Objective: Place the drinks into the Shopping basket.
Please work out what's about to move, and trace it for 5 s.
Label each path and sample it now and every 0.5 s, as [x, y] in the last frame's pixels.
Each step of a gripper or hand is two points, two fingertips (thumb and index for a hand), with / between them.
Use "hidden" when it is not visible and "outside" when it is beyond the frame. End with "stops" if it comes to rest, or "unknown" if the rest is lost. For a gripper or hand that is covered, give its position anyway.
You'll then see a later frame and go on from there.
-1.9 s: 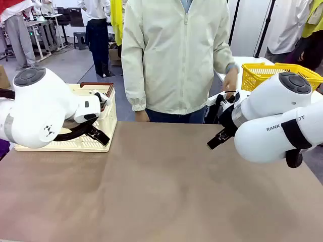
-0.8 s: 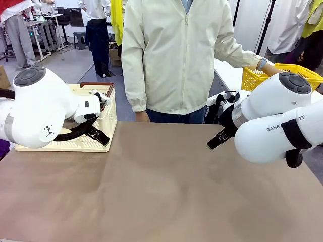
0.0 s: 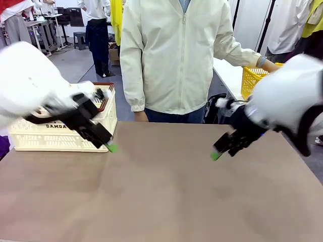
blue Pocari Sweat can: hidden [292, 49] [241, 69] [189, 89] [169, 101] [133, 141] [84, 167] [76, 170] [72, 172] stops
hand on the left: [148, 123]/[144, 129] [147, 122]/[143, 128] [159, 106]/[161, 115] [172, 91]/[178, 102] [168, 99]/[171, 109] [145, 147]/[126, 144] [103, 173]/[85, 171] [133, 155]/[116, 161] [170, 114]/[173, 119] outside [125, 122]/[121, 128]
hand on the right: [278, 77]/[289, 77] [291, 47]/[299, 41] [239, 63]/[246, 64] [188, 79]/[192, 86] [177, 67]/[178, 71] [182, 11]/[180, 5] [179, 29]/[176, 37] [192, 85]/[193, 89] [196, 122]/[201, 125] [185, 123]/[190, 126] [183, 123]/[188, 127]
robot's left gripper: [114, 151]/[101, 146] [0, 82]/[9, 104] outside outside outside outside outside outside outside outside [49, 120]/[22, 120]
robot's right gripper: [230, 154]/[213, 157] [308, 126]/[309, 105] outside outside outside stops

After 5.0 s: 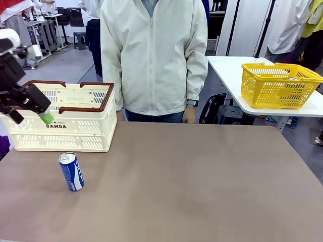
blue Pocari Sweat can: [72, 172] [72, 172] [72, 172] [72, 172] [71, 173] [70, 174] [68, 177] [57, 159] [61, 88] [80, 80] [80, 100]
green Chilsung Cider can: hidden hidden hidden hidden hidden hidden [281, 75] [249, 80] [190, 99] [187, 94] [187, 96]
hand on the left: [125, 122]/[121, 128] [121, 121]/[118, 127] [126, 122]/[123, 128] [137, 123]/[133, 129] [147, 124]/[143, 130] [157, 124]/[153, 130] [155, 124]/[151, 130] [157, 122]/[153, 127] [177, 101]/[182, 111] [183, 92]/[191, 103] [182, 95]/[188, 110]
hand on the right: [183, 123]/[188, 127] [186, 122]/[191, 125] [192, 117]/[196, 122] [201, 108]/[203, 116] [231, 98]/[235, 103] [274, 86]/[284, 86] [279, 76]/[290, 71] [244, 78]/[255, 78] [189, 87]/[193, 99] [187, 99]/[195, 99] [184, 104]/[189, 108]
robot's left gripper: [49, 120]/[22, 120] [52, 121]/[26, 120] [76, 140]/[51, 139] [83, 160]/[57, 158] [85, 172]/[59, 169] [80, 173]/[62, 171] [77, 178]/[61, 176] [70, 165]/[54, 164] [68, 91]/[53, 92] [87, 79]/[75, 79] [88, 101]/[75, 100]

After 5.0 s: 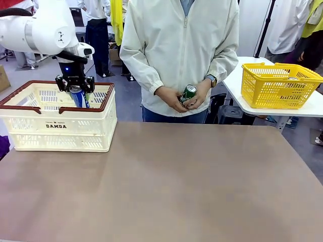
blue Pocari Sweat can: [80, 100] [75, 112] [79, 122] [84, 125] stops
green Chilsung Cider can: [187, 96] [210, 119] [210, 135] stops
hand on the left: [182, 95]/[188, 110] [169, 117]/[165, 123] [153, 121]/[148, 126] [144, 121]/[140, 127] [135, 122]/[131, 128] [129, 123]/[125, 129] [126, 123]/[123, 129] [127, 124]/[123, 130] [133, 125]/[129, 131] [141, 124]/[136, 130] [148, 123]/[144, 129]
hand on the right: [184, 104]/[189, 108] [206, 112]/[213, 126] [203, 135]/[213, 142] [199, 125]/[205, 130] [192, 122]/[196, 127] [189, 123]/[193, 128] [191, 123]/[195, 127] [194, 122]/[198, 126] [212, 113]/[218, 115] [242, 98]/[249, 100] [271, 83]/[281, 84]
robot's left gripper: [88, 101]/[75, 100] [82, 114]/[70, 113] [85, 112]/[67, 111] [85, 90]/[63, 92] [38, 73]/[25, 90] outside outside stops
robot's right gripper: outside outside outside outside outside outside outside outside outside [282, 121]/[268, 107] [263, 127]/[245, 123]

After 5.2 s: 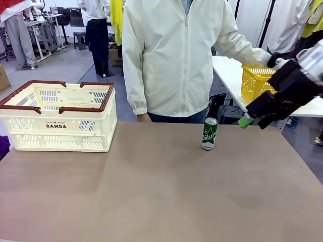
blue Pocari Sweat can: hidden hidden [197, 87] [166, 100] [153, 129] [131, 155] [123, 159] stops
hand on the left: [151, 123]/[147, 129] [169, 110]/[168, 116] [177, 90]/[181, 99] [167, 96]/[166, 106] [162, 126]/[144, 131] [142, 152]/[121, 151] [135, 155]/[112, 157] [142, 139]/[123, 142] [148, 113]/[145, 116] [130, 121]/[127, 126] [125, 122]/[122, 128]
hand on the right: [283, 77]/[294, 78] outside [194, 76]/[203, 83] [178, 88]/[185, 96] [201, 113]/[205, 118] [202, 120]/[206, 124] [200, 121]/[205, 125] [198, 122]/[203, 126] [194, 122]/[199, 126] [190, 122]/[194, 127] [189, 123]/[193, 127]
robot's right gripper: [258, 127]/[240, 124] [237, 123]/[212, 119] [290, 121]/[269, 108] outside [277, 132]/[255, 124] [230, 116]/[210, 114] [291, 130]/[268, 122] [257, 122]/[235, 118] [222, 120]/[202, 121] [225, 123]/[205, 125] [219, 127]/[199, 129]

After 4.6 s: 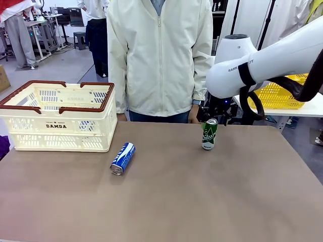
green Chilsung Cider can: [209, 134] [209, 134] [209, 134] [208, 134] [182, 142] [154, 158] [142, 173] stops
hand on the left: [127, 122]/[123, 128] [125, 122]/[121, 128] [127, 123]/[123, 129] [134, 124]/[130, 130] [140, 123]/[136, 129] [144, 123]/[140, 129] outside outside [146, 123]/[142, 129] stops
hand on the right: [189, 123]/[193, 127] [189, 123]/[193, 127] [191, 123]/[195, 127] outside outside [204, 124]/[208, 129] [204, 124]/[208, 129] outside [204, 124]/[209, 129] stops
robot's right gripper: [224, 124]/[204, 126] [219, 127]/[199, 129] [215, 129]/[203, 130] [215, 129]/[203, 130] [198, 113]/[186, 115] [153, 156]/[142, 164] [146, 162]/[138, 172] [147, 164]/[139, 175] [158, 137]/[143, 149] [267, 102]/[256, 87] outside

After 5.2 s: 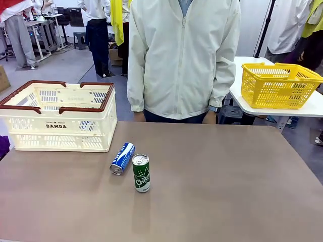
green Chilsung Cider can: [142, 173] [142, 173] [142, 173] [142, 173] [142, 173] [142, 173] [142, 173] [142, 173] [142, 173] [143, 174] [137, 149]
robot's left gripper: outside outside [13, 85]/outside [129, 151]/[99, 159] [150, 153]/[122, 159] [153, 158]/[124, 161] [156, 164]/[130, 160] [156, 164]/[129, 161] [155, 167]/[131, 165] [152, 168]/[136, 166] [150, 157]/[133, 156]

